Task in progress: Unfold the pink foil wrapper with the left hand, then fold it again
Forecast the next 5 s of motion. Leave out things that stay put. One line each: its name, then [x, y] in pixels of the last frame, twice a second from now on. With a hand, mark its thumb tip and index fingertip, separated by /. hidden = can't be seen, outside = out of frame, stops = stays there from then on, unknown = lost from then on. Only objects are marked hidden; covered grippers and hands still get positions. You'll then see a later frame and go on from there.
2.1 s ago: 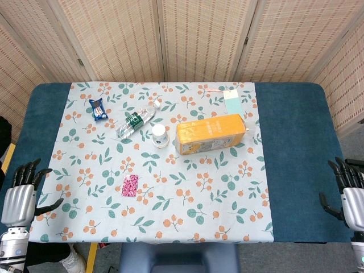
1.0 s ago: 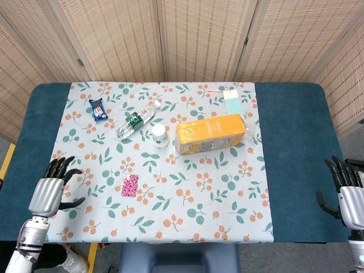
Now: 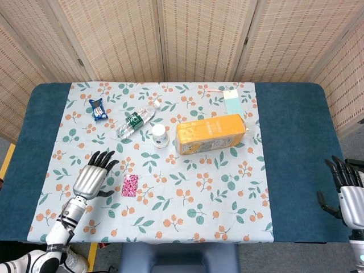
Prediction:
left robot hand: [114, 192]/[118, 162] [126, 193]/[121, 175] [135, 194]/[125, 181] [138, 196]/[128, 182] [138, 197]/[127, 182] [143, 200]/[133, 183] [148, 204]/[139, 185] [138, 203]/[128, 185] [143, 204]/[132, 186] [148, 205]/[138, 187] [143, 203]/[134, 185]

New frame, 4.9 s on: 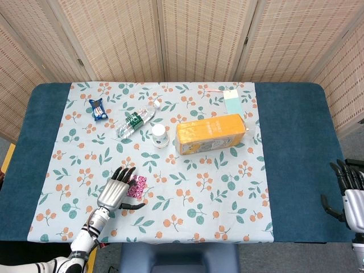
pink foil wrapper: [135, 187] [136, 187] [141, 187] [144, 187] [145, 187] stops
left robot hand: [145, 204]/[135, 185] [140, 204]/[130, 186] [149, 206]/[139, 187] [155, 208]/[146, 188] [160, 209]/[151, 188] [165, 208]/[156, 187] [152, 202]/[142, 181] [146, 205]/[137, 185] [148, 207]/[139, 187] [144, 206]/[138, 184] [133, 202]/[132, 175]
right robot hand: [322, 195]/[330, 163] [322, 195]/[330, 163] [324, 196]/[332, 164] [326, 197]/[335, 165] [329, 198]/[338, 166] [331, 198]/[340, 167] [327, 196]/[336, 165] stops

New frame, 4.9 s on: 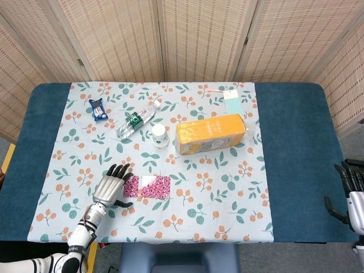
pink foil wrapper: [147, 187] [147, 187] [147, 187] [147, 187] [147, 187] [147, 187] [147, 187] [147, 186] [149, 186] [156, 187] [158, 188]
left robot hand: [133, 203]/[133, 175] [133, 198]/[132, 176] [136, 198]/[133, 176] [136, 198]/[132, 176] [135, 199]/[132, 175] [133, 199]/[131, 175] [131, 199]/[130, 175] [131, 198]/[130, 175] [134, 195]/[133, 173] [150, 200]/[152, 175] [158, 203]/[162, 178]
right robot hand: [326, 197]/[334, 165] [327, 197]/[336, 165] [328, 197]/[337, 165] [329, 197]/[337, 165] [329, 197]/[338, 166] [329, 197]/[338, 166] [328, 197]/[337, 166] [329, 197]/[338, 165] [330, 197]/[339, 166] [331, 197]/[340, 167] [332, 197]/[342, 167]

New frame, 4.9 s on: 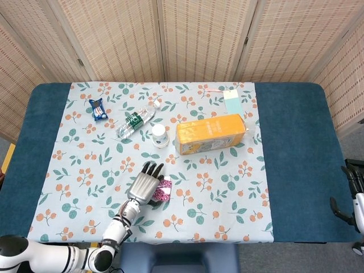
left robot hand: [158, 204]/[163, 178] [158, 200]/[161, 176] [159, 199]/[160, 175] [161, 199]/[162, 175] [161, 199]/[163, 175] [152, 200]/[154, 173] [148, 200]/[150, 173] [147, 199]/[149, 173] [145, 198]/[148, 173] [144, 196]/[145, 173] [146, 193]/[148, 171]

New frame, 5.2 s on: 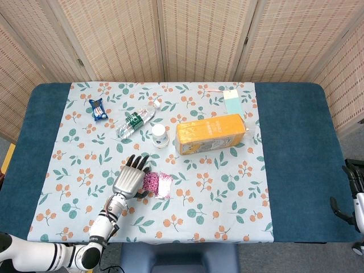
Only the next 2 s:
left robot hand: [148, 192]/[149, 170] [156, 197]/[161, 173] [156, 198]/[162, 174] [157, 198]/[163, 173] [151, 192]/[154, 163]

